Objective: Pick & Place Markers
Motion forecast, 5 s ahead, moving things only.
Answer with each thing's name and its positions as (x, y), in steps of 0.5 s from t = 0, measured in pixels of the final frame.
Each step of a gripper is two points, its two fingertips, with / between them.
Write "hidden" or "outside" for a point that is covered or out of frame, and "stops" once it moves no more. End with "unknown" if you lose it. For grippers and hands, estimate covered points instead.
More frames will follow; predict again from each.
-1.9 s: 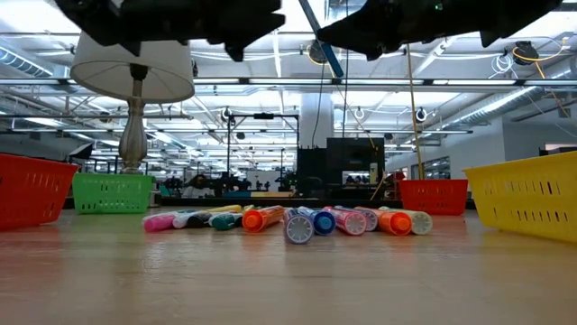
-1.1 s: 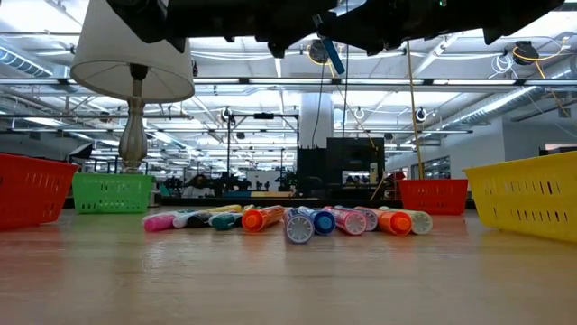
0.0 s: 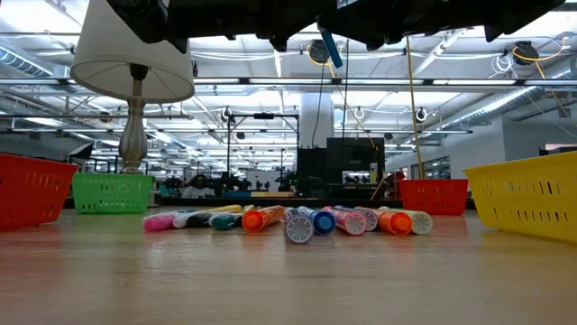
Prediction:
light blue marker: (325, 29) (290, 51) (188, 83) (119, 137) (115, 171) hidden hidden hidden hidden hidden hidden
robot's left gripper: (334, 2)/outside (312, 26)/(312, 24) (199, 82)/(200, 82) (139, 136)/(141, 136) (129, 165)/(133, 165) (136, 155)/(147, 155) (222, 13)/outside outside stops
robot's right gripper: (321, 24)/(320, 25) (341, 68)/(343, 73) (372, 72)/(373, 80) (371, 69)/(373, 77) (371, 69)/(372, 77) (371, 69)/(372, 77) (369, 66)/(370, 77) (368, 46)/(365, 61) (371, 38)/(366, 54) stops

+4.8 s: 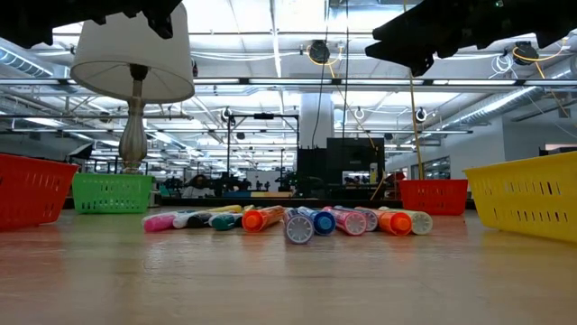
light green marker: hidden hidden hidden hidden hidden hidden (328, 189) (346, 133) (363, 94) stops
robot's right gripper: (372, 36)/(367, 52) (369, 41)/(364, 57) (310, 141)/(317, 144) (305, 211)/(314, 206) (315, 226)/(323, 224) (330, 232)/(330, 232) (333, 211)/(333, 210) (345, 120)/(345, 121) (362, 94)/(362, 95) stops

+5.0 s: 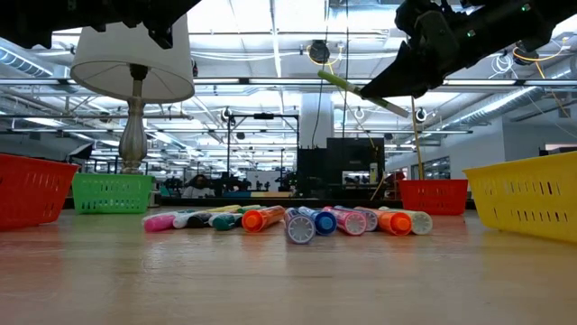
light green marker: (363, 94) (358, 79) (361, 57) (365, 34) (368, 20) (368, 20) (371, 21) (371, 29) hidden (135, 125) (112, 155)
dark blue marker: hidden hidden hidden hidden hidden hidden (380, 211) (395, 211) (402, 211) stops
robot's left gripper: outside (223, 21)/(217, 12) (264, 26)/(263, 22) (317, 18)/(319, 8) outside outside outside outside (219, 54)/(221, 55) (128, 132)/(131, 133) (111, 155)/(114, 156)
robot's right gripper: (362, 94)/(362, 95) (358, 80)/(358, 81) (355, 45)/(354, 46) (360, 15)/(359, 16) (359, 12)/(359, 13) (360, 13)/(359, 14) (362, 8)/(361, 10) (366, 33)/(362, 40) (368, 36)/(364, 46) stops

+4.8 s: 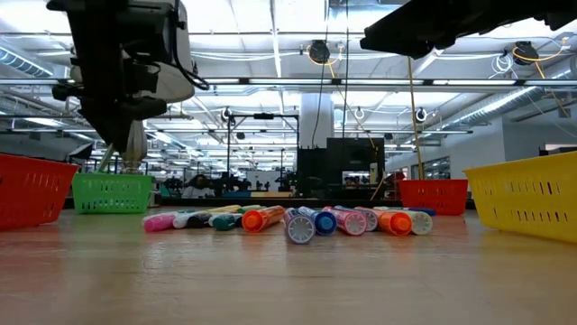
light green marker: (111, 151) (114, 162) hidden hidden hidden hidden hidden hidden hidden hidden hidden
dark blue marker: (402, 211) (402, 211) (402, 211) (402, 211) (402, 211) (402, 211) (402, 211) (400, 211) (389, 211) stops
robot's left gripper: (115, 150)/(118, 151) (120, 162)/(122, 163) (112, 162)/(127, 165) (189, 106)/(198, 104) outside (238, 49)/(230, 37) (229, 38)/(221, 23) stops
robot's right gripper: (366, 34)/(363, 45) (366, 34)/(363, 45) (366, 34)/(363, 45) (368, 85)/(372, 92) (395, 176)/(401, 175) (402, 199)/(410, 195) (408, 202)/(417, 199) (419, 212)/(427, 209) (398, 206)/(407, 204) (394, 212)/(403, 210) (395, 212)/(401, 210)

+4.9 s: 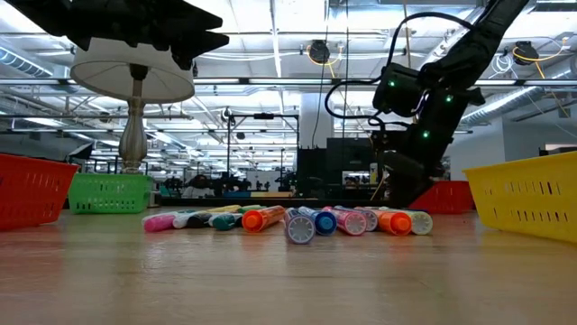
dark blue marker: (388, 211) (383, 208) (369, 195) (314, 60) (317, 24) (318, 20) (318, 16) stops
robot's left gripper: (229, 39)/(222, 23) (229, 39)/(222, 23) (229, 39)/(222, 24) (237, 41)/(232, 28) (270, 13)/outside outside outside outside outside (336, 7)/outside outside
robot's right gripper: (392, 211)/(399, 209) (401, 212)/(402, 212) (375, 195)/(376, 195) (317, 62)/(317, 63) (315, 25)/(315, 26) (316, 17)/(316, 18) (316, 14)/(316, 15) stops

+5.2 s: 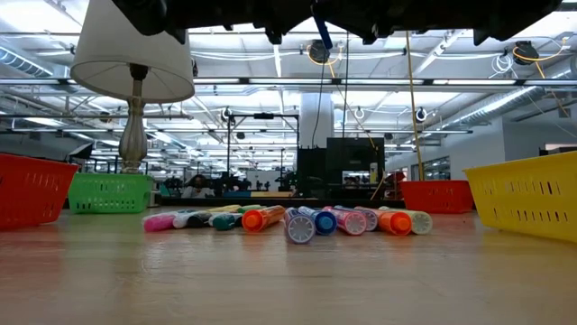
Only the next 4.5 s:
dark blue marker: (318, 14) (318, 14) (311, 38) (189, 88) (127, 130) hidden hidden hidden hidden hidden
robot's left gripper: outside outside (318, 11)/(318, 9) (203, 80)/(205, 80) (143, 133)/(145, 133) (125, 147)/(130, 147) (133, 144)/(139, 144) (196, 45)/(198, 41) (183, 44)/(180, 37) (175, 46)/(173, 38)
robot's right gripper: (315, 10)/(315, 11) (315, 10)/(315, 11) (322, 46)/(323, 49) (367, 75)/(369, 81) (375, 69)/(380, 73) (376, 71)/(380, 75) (376, 71)/(381, 75) (389, 69)/(392, 74) (391, 62)/(393, 68) (390, 62)/(392, 68)

